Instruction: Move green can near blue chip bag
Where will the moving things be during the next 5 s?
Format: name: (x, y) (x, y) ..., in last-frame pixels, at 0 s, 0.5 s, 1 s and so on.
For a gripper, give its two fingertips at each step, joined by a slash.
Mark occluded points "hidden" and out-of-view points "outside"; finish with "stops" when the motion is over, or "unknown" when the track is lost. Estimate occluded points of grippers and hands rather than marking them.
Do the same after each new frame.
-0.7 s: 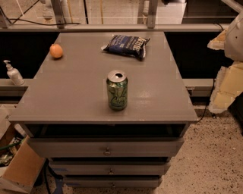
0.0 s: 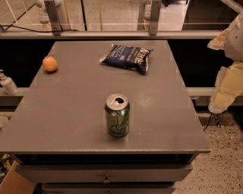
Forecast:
green soda can: (117, 116) (117, 116) (117, 116) (117, 116) (117, 116) (117, 116) (117, 117) (120, 110) (129, 95) (139, 82) (150, 73)
robot gripper: (213, 110)/(208, 45) (192, 124)/(189, 64) (172, 137)/(171, 81) (153, 140)/(155, 88) (137, 142)/(140, 92) (123, 141)/(128, 96) (112, 132)/(122, 105) (115, 123)/(126, 98) (124, 107)/(134, 84) (133, 93)/(143, 72) (144, 83)/(155, 64)

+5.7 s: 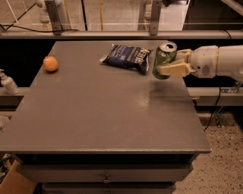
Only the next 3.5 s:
green soda can: (164, 61) (166, 57) (165, 56) (163, 56) (161, 56) stops
robot gripper: (158, 69)/(169, 54) (160, 64)/(170, 51) (159, 63)/(169, 50) (157, 63)/(166, 50) (155, 63)/(164, 51) (153, 68)/(165, 50) (155, 72)/(169, 51) (158, 74)/(173, 51)

